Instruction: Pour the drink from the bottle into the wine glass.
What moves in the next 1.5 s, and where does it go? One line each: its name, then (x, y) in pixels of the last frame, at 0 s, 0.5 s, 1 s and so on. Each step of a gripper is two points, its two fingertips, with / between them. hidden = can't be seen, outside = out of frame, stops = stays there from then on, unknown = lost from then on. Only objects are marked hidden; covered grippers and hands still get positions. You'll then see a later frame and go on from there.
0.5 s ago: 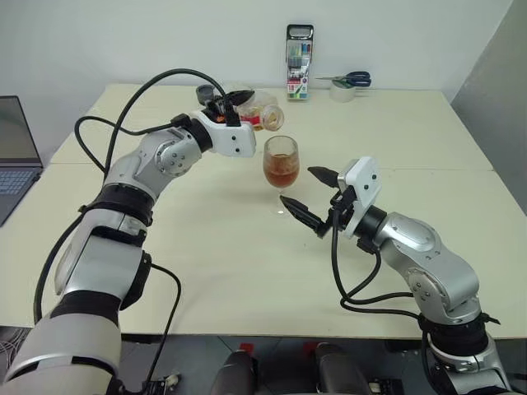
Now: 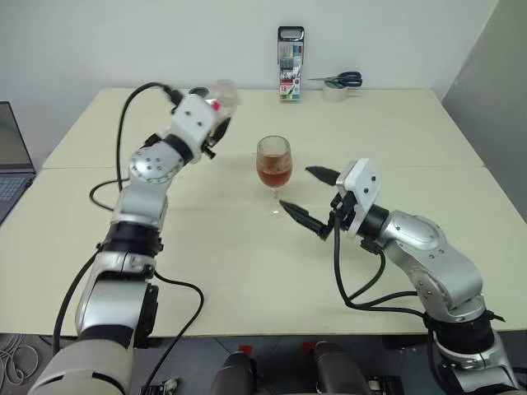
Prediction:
clear plastic drink bottle: (216, 113) (170, 173) (167, 179) (167, 179)
left gripper: (231, 117)/(203, 105) (182, 170)/(150, 170) (182, 178)/(144, 179) (186, 197)/(137, 196)
right gripper: (305, 169)/(279, 200) (287, 181)/(268, 219) (287, 185)/(268, 221) (308, 197)/(287, 225)

